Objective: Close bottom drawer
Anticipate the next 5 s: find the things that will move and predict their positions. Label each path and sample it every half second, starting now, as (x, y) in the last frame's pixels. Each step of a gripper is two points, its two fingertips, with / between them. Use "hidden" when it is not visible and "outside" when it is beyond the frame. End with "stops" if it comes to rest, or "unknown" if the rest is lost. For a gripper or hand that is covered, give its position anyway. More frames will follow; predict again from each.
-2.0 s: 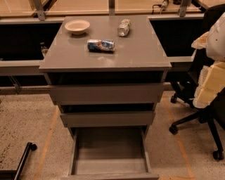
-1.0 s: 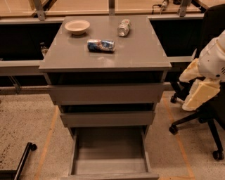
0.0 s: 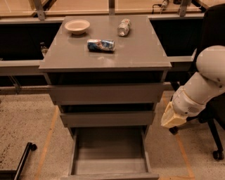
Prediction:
robot gripper with yellow fingers: (162, 123)/(165, 126) (160, 125)/(162, 129) (156, 131)/(159, 134) (153, 138)/(155, 141) (149, 145)/(151, 148) (147, 148)/(149, 151) (142, 150)/(144, 153) (139, 152)/(141, 154) (136, 153)/(139, 156) (135, 157)/(137, 160) (135, 163)/(137, 166)

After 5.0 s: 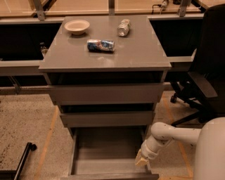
gray bottom drawer: (110, 155) (110, 155) (110, 155) (110, 154) (110, 153) (110, 152) (109, 148) stops
robot gripper with yellow fingers: (135, 163)/(137, 166) (136, 168)/(138, 171) (137, 175)/(139, 176) (138, 179)/(141, 179) (140, 179)/(142, 179) (139, 178)/(141, 179) (137, 173)/(139, 176) (137, 166)/(139, 168) (136, 158)/(138, 161) (137, 161)/(139, 163) (140, 166)/(142, 168)

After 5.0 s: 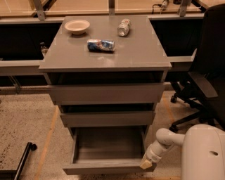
gray bottom drawer: (109, 147) (109, 147) (109, 144) (109, 142) (109, 141) (109, 139) (109, 140) (109, 140) (109, 140) (109, 140) (109, 137)
robot gripper with yellow fingers: (140, 166)/(142, 168) (140, 170)/(142, 172) (138, 164)/(140, 166) (137, 157)/(139, 160) (136, 157)/(139, 160) (136, 155)/(138, 157) (136, 156)/(138, 158) (137, 154)/(139, 157) (136, 161)/(139, 163) (134, 163)/(137, 166) (134, 160)/(136, 162)

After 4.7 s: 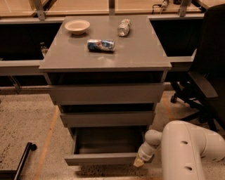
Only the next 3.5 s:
gray bottom drawer: (109, 140) (109, 135) (109, 131) (108, 130) (108, 128) (108, 128) (108, 126) (108, 124)
robot gripper with yellow fingers: (134, 164)/(136, 167) (133, 158)/(136, 160) (133, 152)/(135, 154) (132, 149)/(135, 151) (131, 146)/(134, 149) (131, 147)/(134, 149) (133, 142)/(133, 155) (134, 137)/(132, 160)

